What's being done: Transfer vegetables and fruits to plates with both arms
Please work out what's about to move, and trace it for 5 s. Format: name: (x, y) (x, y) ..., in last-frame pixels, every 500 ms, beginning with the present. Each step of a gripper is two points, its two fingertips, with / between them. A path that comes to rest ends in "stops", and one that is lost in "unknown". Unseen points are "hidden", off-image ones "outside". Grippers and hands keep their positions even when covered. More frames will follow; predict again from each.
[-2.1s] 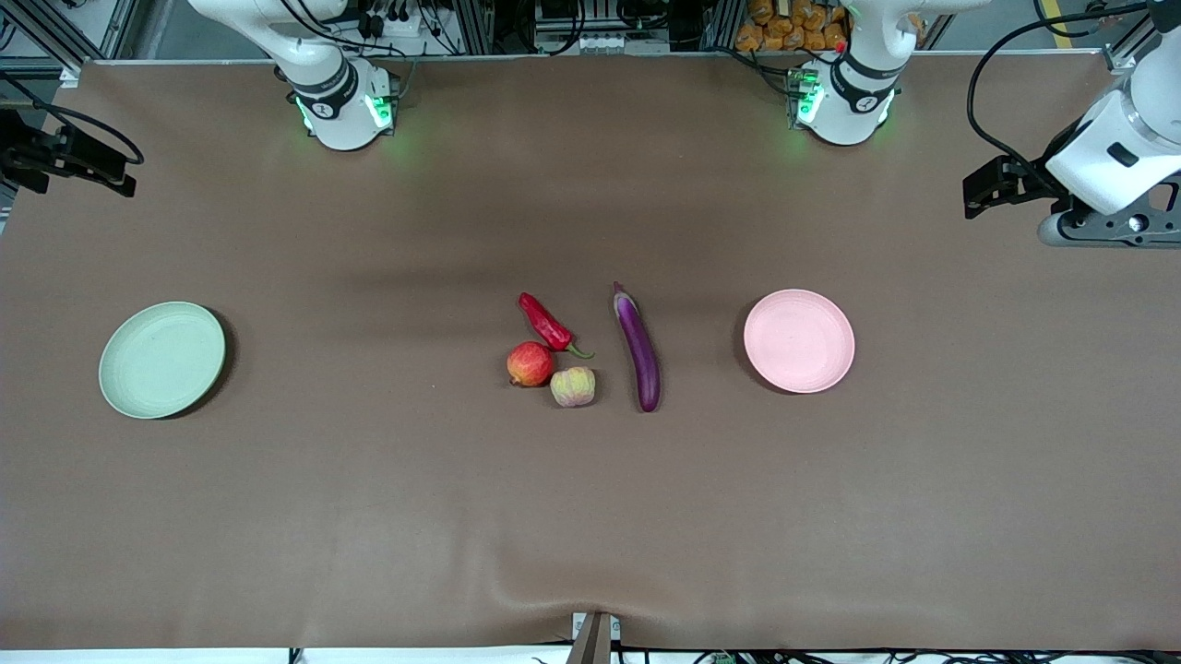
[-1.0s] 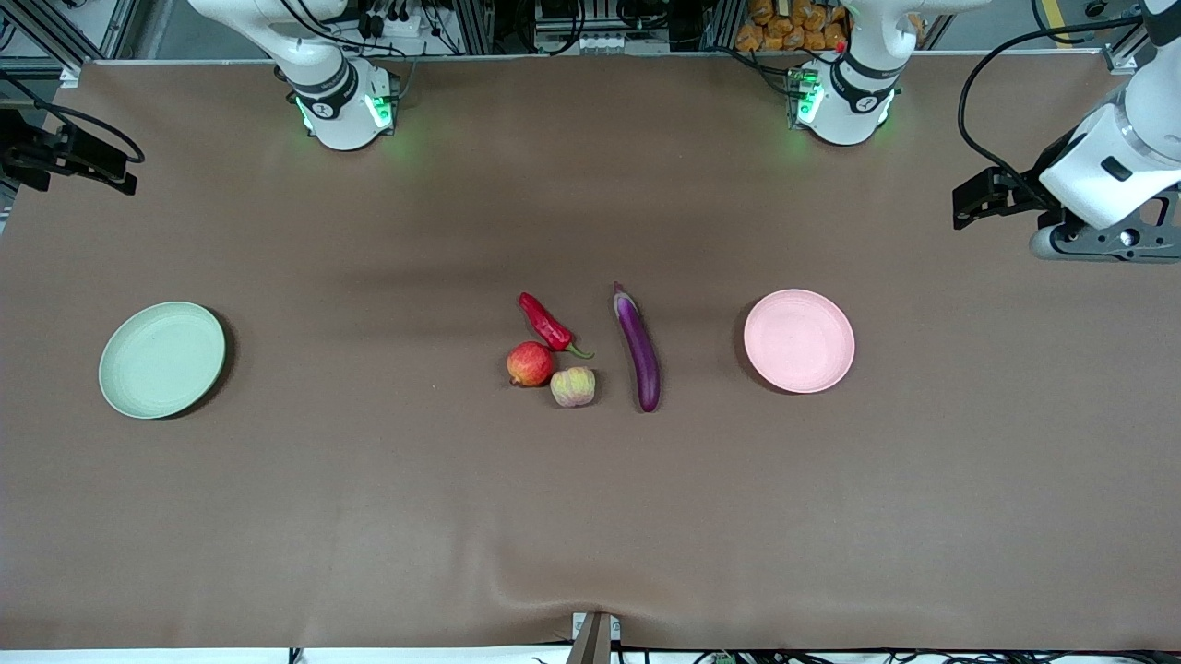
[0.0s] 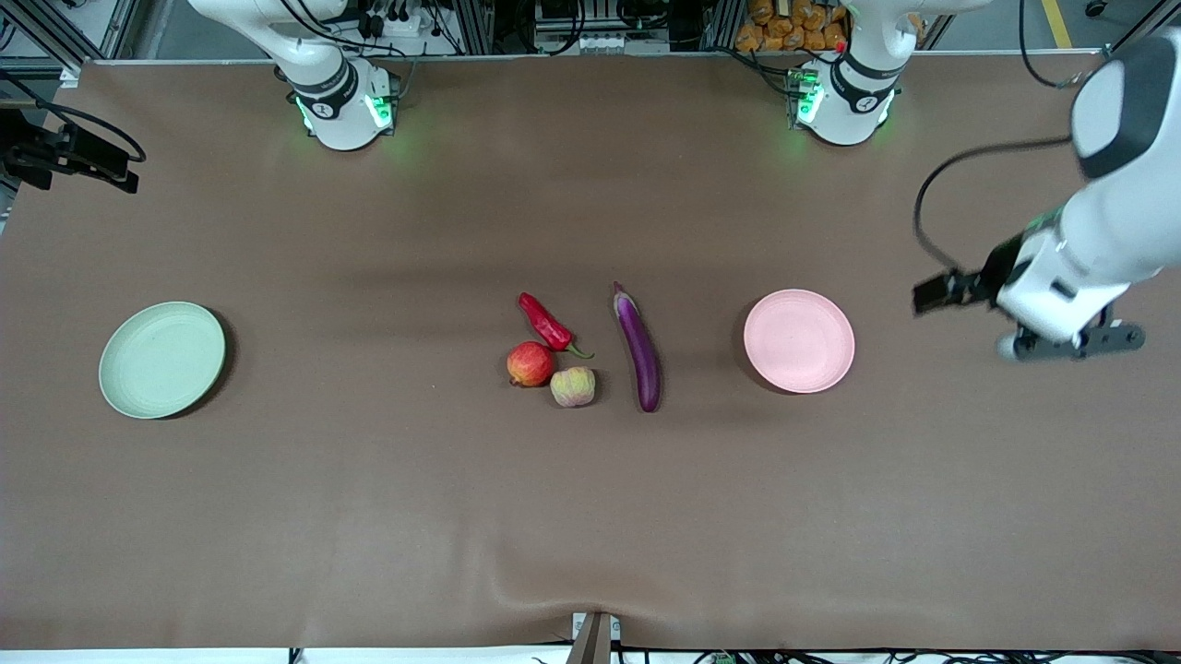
purple eggplant: (638, 349) (638, 349) (638, 349) (638, 349) (638, 349) (638, 349) (640, 350) (659, 352) (719, 349) (818, 351) (851, 351)
robot's left gripper: (918, 311)/(985, 304) (800, 381)/(854, 358) (712, 378)/(763, 353) (653, 353)/(705, 334) (612, 339)/(657, 321) (624, 347)/(668, 328) (626, 352)/(655, 340) (646, 355)/(664, 347) (705, 350)/(725, 341) (809, 347)/(832, 341) (855, 365)/(879, 362)
robot's right gripper: (52, 180)/(132, 184) (53, 179)/(133, 183) (54, 180)/(135, 184) (55, 180)/(135, 184) (51, 180)/(131, 185) (54, 181)/(133, 185) (67, 186)/(144, 190) (144, 266)/(210, 268) (267, 318)/(321, 335) (414, 334)/(451, 373) (476, 352)/(504, 393)

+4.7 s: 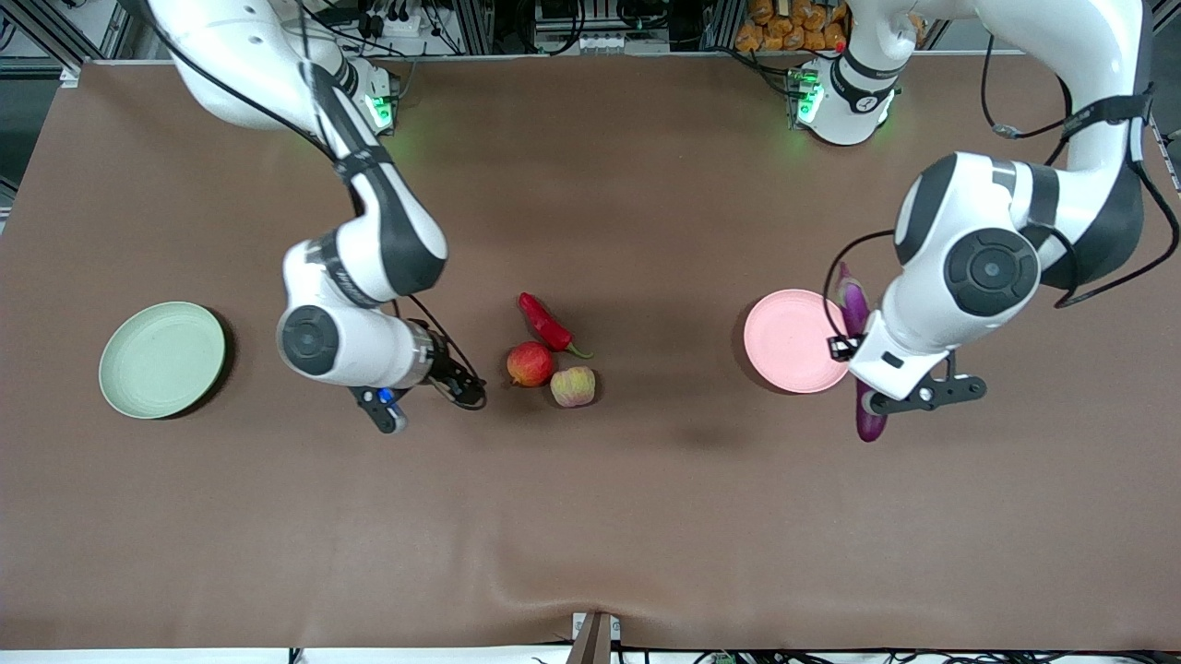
purple eggplant: (862, 354) (843, 349) (824, 345) stops
red pomegranate: (530, 363) (530, 363) (531, 362) (461, 346) (319, 326) (184, 340) hidden (148, 336) hidden hidden hidden
robot's left gripper: (851, 358)/(875, 353) (836, 358)/(858, 356) (817, 349)/(837, 348) (807, 342)/(826, 342) (792, 340)/(825, 340) (780, 351)/(834, 349) (673, 333)/(724, 314) (556, 340)/(598, 314) (525, 344)/(560, 314) (531, 349)/(559, 323) (533, 339)/(547, 326)
robot's right gripper: (448, 342)/(481, 382) (494, 356)/(520, 397) (512, 344)/(539, 382) (481, 334)/(506, 363) (300, 315)/(338, 334) (127, 335)/(171, 340) (137, 341)/(188, 344) (172, 328)/(218, 336) (232, 318)/(276, 336) (290, 314)/(329, 342) (340, 314)/(374, 349)

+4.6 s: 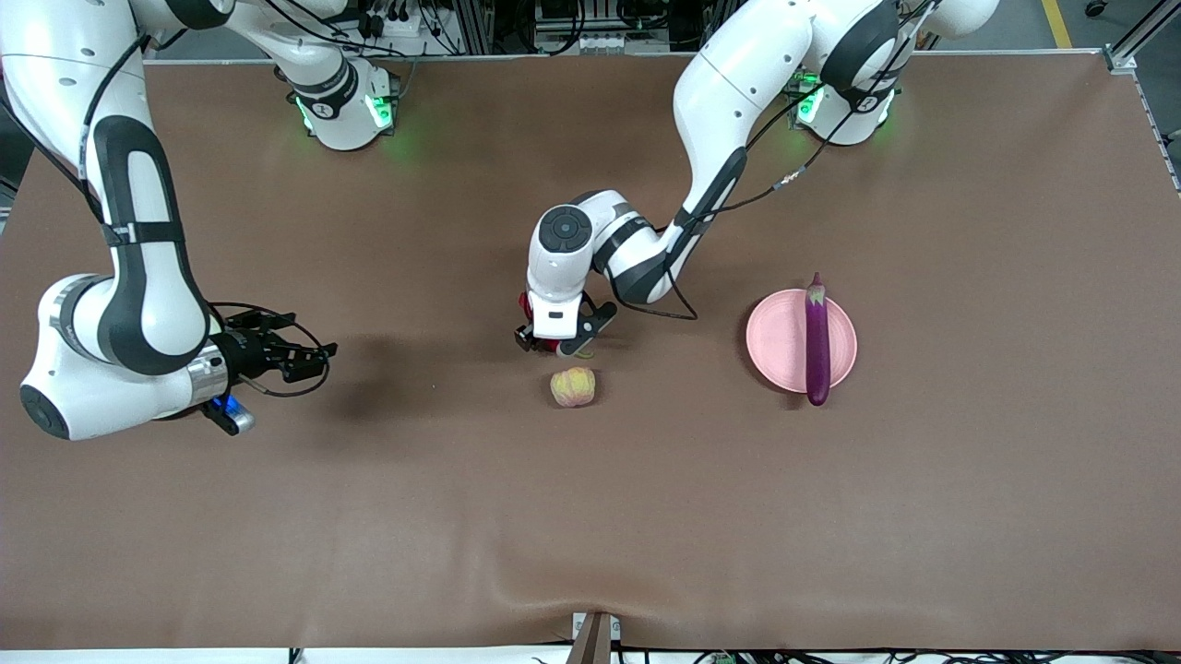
red chili pepper: (548, 325) hidden hidden hidden hidden (764, 332) (771, 333) stops
pale green-pink peach: (574, 386) (574, 386) (574, 386) (574, 386) (574, 386) (573, 383) (507, 365) (395, 352) (287, 355) (180, 358) (146, 352)
robot's left gripper: (532, 347)/(557, 325) (534, 336)/(549, 323) (598, 322)/(618, 309) (711, 360)/(733, 352) (759, 353)/(781, 349) (772, 339)/(796, 336) (768, 354)/(821, 346) (844, 364)/(905, 356) (937, 328)/(1007, 330) (1003, 230)/(1083, 233) (988, 215)/(1072, 224)
robot's right gripper: (296, 314)/(334, 343) (348, 315)/(381, 352) (423, 333)/(450, 378) (511, 362)/(525, 410) (560, 363)/(570, 408) (567, 358)/(578, 401) (516, 354)/(530, 386) (341, 327)/(371, 349) (170, 325)/(208, 327) (95, 338)/(135, 331) (94, 349)/(149, 339)

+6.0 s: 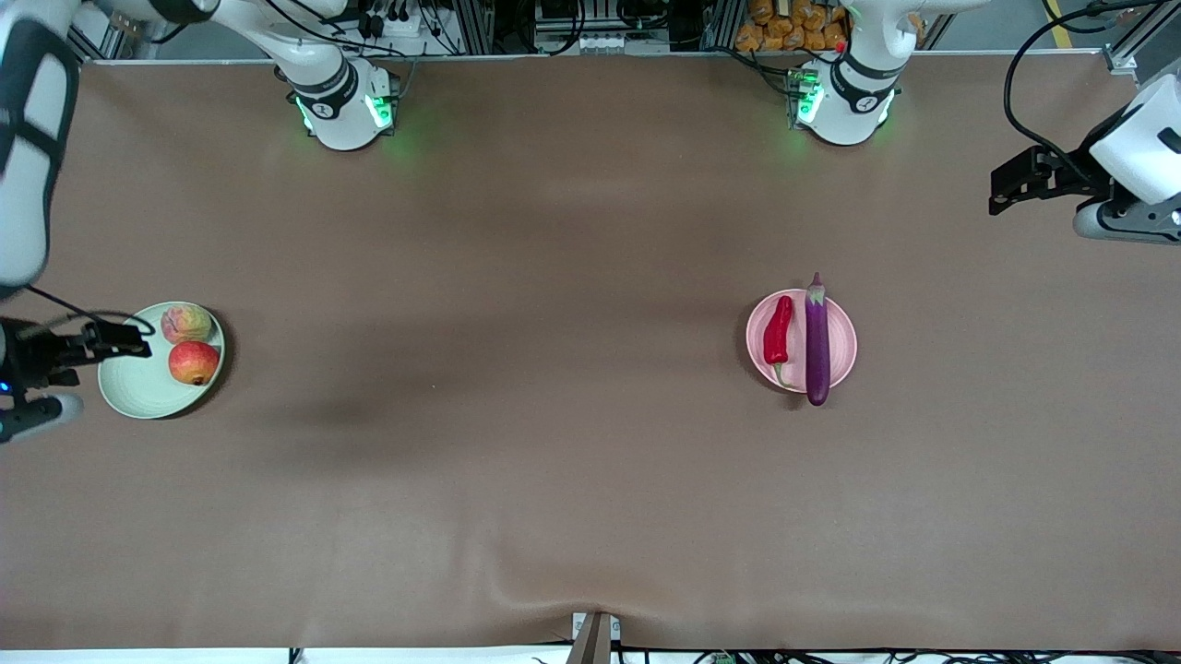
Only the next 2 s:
robot's right gripper: (78, 373)/(145, 346) (22, 246)/(104, 233) (41, 211)/(115, 205) (54, 201)/(129, 201) (26, 192)/(105, 195)

